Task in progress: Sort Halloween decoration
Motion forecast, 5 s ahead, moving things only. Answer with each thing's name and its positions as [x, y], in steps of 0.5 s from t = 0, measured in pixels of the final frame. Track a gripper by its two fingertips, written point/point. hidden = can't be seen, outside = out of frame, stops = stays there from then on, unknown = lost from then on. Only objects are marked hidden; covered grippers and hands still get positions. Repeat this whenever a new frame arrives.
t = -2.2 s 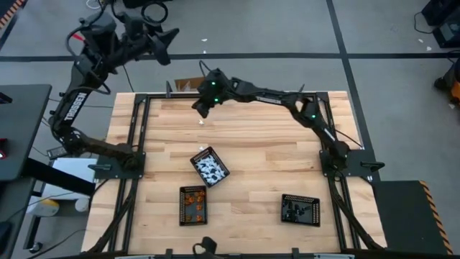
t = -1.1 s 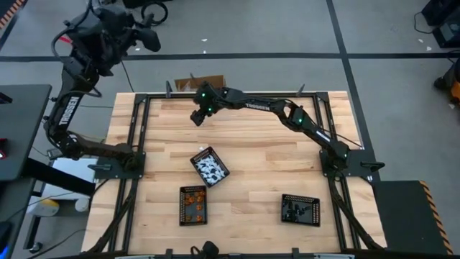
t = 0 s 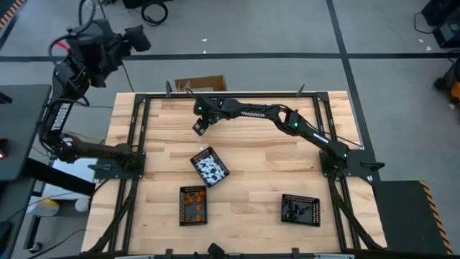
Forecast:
robot's left gripper: [129, 30]/[142, 27] [123, 31]/[134, 27] [125, 31]/[137, 28] [127, 33]/[139, 31] [129, 35]/[141, 33] [133, 37]/[145, 36] [133, 36]/[145, 36] [137, 37]/[149, 38] [137, 36]/[149, 36] [137, 38]/[150, 39] [140, 40]/[153, 42]
robot's right gripper: [199, 124]/[203, 119] [199, 123]/[203, 119] [201, 124]/[202, 123] [194, 128]/[195, 127] [193, 129]/[198, 123] [193, 125]/[198, 119] [193, 122]/[198, 117] [197, 122]/[201, 118] [196, 131]/[199, 127] [193, 117]/[197, 113] [199, 130]/[203, 126]

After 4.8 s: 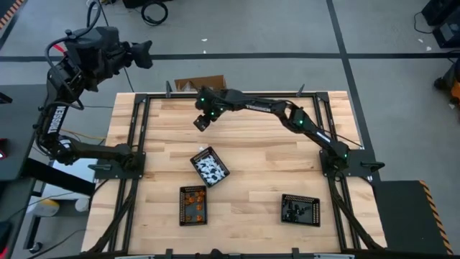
robot's left gripper: [138, 41]/[150, 42] [146, 41]/[159, 43] [164, 52]/[175, 60] [166, 54]/[175, 64] [177, 93]/[183, 101] [183, 126]/[188, 133] [196, 139]/[192, 148] [211, 135]/[206, 142] [207, 142]/[201, 149] [206, 147]/[201, 153] [207, 147]/[202, 153]
robot's right gripper: [199, 125]/[203, 121] [199, 146]/[202, 143] [184, 139]/[188, 136] [195, 151]/[200, 147] [210, 114]/[216, 109] [240, 94]/[245, 88] [241, 99]/[244, 92] [245, 102]/[248, 95] [244, 101]/[247, 94] stops

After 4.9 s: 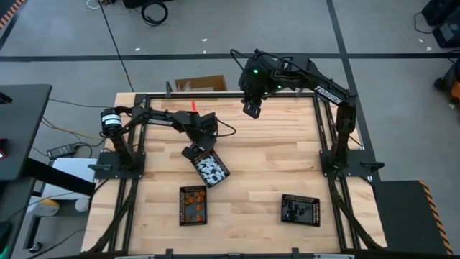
robot's left gripper: [207, 147]/[202, 154] [208, 147]/[203, 153] [206, 149]/[205, 151] [205, 149]/[205, 149] [208, 133]/[208, 133] [209, 51]/[209, 51] outside [173, 16]/[173, 16] [163, 14]/[163, 14] [187, 30]/[187, 30] [192, 72]/[192, 72]
robot's right gripper: [242, 102]/[244, 95] [241, 102]/[244, 95] [241, 102]/[244, 95] [241, 102]/[243, 95] [248, 91]/[251, 84] [255, 70]/[259, 63] [225, 85]/[227, 78] [194, 99]/[196, 93] [184, 101]/[185, 96] [186, 133]/[188, 130] [190, 132]/[192, 129]

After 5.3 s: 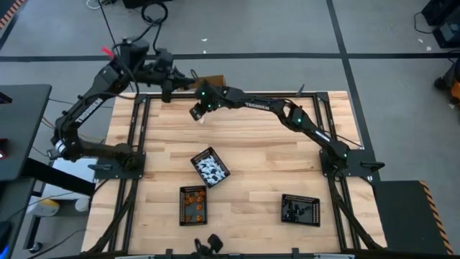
small white ghost decoration: [201, 122] hidden [201, 122] [201, 122] [201, 122] hidden hidden [208, 143] [207, 144] hidden hidden
robot's left gripper: [194, 81]/[194, 81] [194, 76]/[194, 76] [191, 92]/[191, 92] [193, 114]/[193, 114] [195, 117]/[195, 117] [204, 121]/[204, 121] [205, 143]/[205, 143] [200, 143]/[200, 143] [204, 154]/[204, 154] [205, 145]/[205, 145] [205, 142]/[205, 142]
robot's right gripper: [194, 111]/[198, 108] [190, 120]/[193, 119] [194, 119]/[195, 119] [223, 117]/[224, 116] [229, 115]/[230, 113] [236, 117]/[237, 115] [237, 114]/[238, 112] [237, 117]/[238, 115] [231, 138]/[232, 137] [231, 134]/[232, 133] [243, 128]/[244, 127]

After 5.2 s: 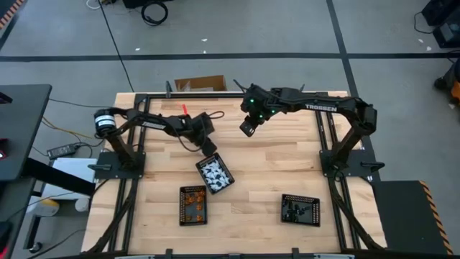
robot's left gripper: [212, 146]/[212, 146] [215, 146]/[215, 146] [194, 154]/[194, 154] [219, 154]/[219, 154] [236, 153]/[236, 153] [234, 133]/[234, 133] [215, 123]/[215, 123] [198, 103]/[198, 103] [195, 100]/[195, 100] [195, 100]/[195, 100] [192, 90]/[192, 90]
robot's right gripper: [244, 126]/[244, 125] [245, 126]/[246, 125] [244, 124]/[245, 123] [244, 125]/[245, 124] [250, 122]/[251, 121] [255, 130]/[256, 129] [235, 158]/[235, 154] [226, 164]/[227, 154] [229, 162]/[229, 157] [231, 158]/[231, 155] [219, 152]/[219, 149]

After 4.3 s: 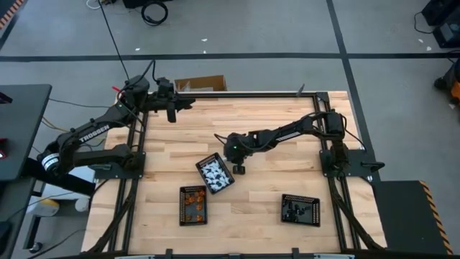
small white ghost decoration: [225, 159] [225, 159] hidden hidden [225, 159] hidden hidden hidden [213, 169] stops
robot's left gripper: [195, 100]/[195, 100] [195, 100]/[195, 100] [189, 87]/[189, 87] [186, 88]/[186, 88] [186, 88]/[186, 88] [186, 88]/[186, 88] [186, 88]/[186, 88] [185, 86]/[185, 86] [185, 85]/[185, 85] [185, 85]/[185, 86] [180, 97]/[180, 99]
robot's right gripper: [230, 161]/[230, 158] [228, 153]/[228, 150] [204, 156]/[204, 153] [213, 164]/[215, 155] [230, 166]/[230, 159] [224, 165]/[224, 157] [227, 163]/[227, 161] [227, 157]/[227, 154] [207, 167]/[207, 163] [217, 159]/[217, 152] [243, 137]/[245, 131]

